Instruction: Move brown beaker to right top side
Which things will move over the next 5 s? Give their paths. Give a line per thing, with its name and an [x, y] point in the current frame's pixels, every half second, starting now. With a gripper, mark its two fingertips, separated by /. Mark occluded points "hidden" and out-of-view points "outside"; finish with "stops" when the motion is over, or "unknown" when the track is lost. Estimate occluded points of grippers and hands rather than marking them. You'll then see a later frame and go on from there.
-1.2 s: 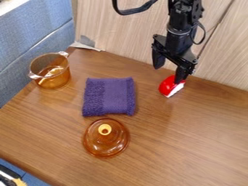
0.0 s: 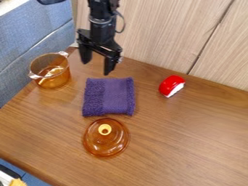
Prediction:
amber glass pot: [50, 70] [50, 70] [50, 70] [50, 70] [49, 70] [48, 70] [80, 69] [121, 67] [157, 79] [179, 107] [180, 110]
black robot gripper: [85, 63]/[106, 75] [62, 63]/[85, 73] [49, 66]/[72, 74] [53, 73]/[72, 80] [57, 74]/[65, 77] [59, 75]/[64, 77] [92, 77]/[96, 79] [133, 78]/[137, 81] [166, 92]/[170, 96] [183, 120]/[187, 125] [181, 122]/[186, 129]

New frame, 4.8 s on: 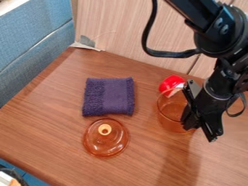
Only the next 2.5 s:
black robot gripper: [182, 123]/[186, 129] [179, 114]/[189, 132] [175, 95]/[190, 123] [170, 80]/[186, 108] [165, 75]/[183, 101] [161, 71]/[180, 96]

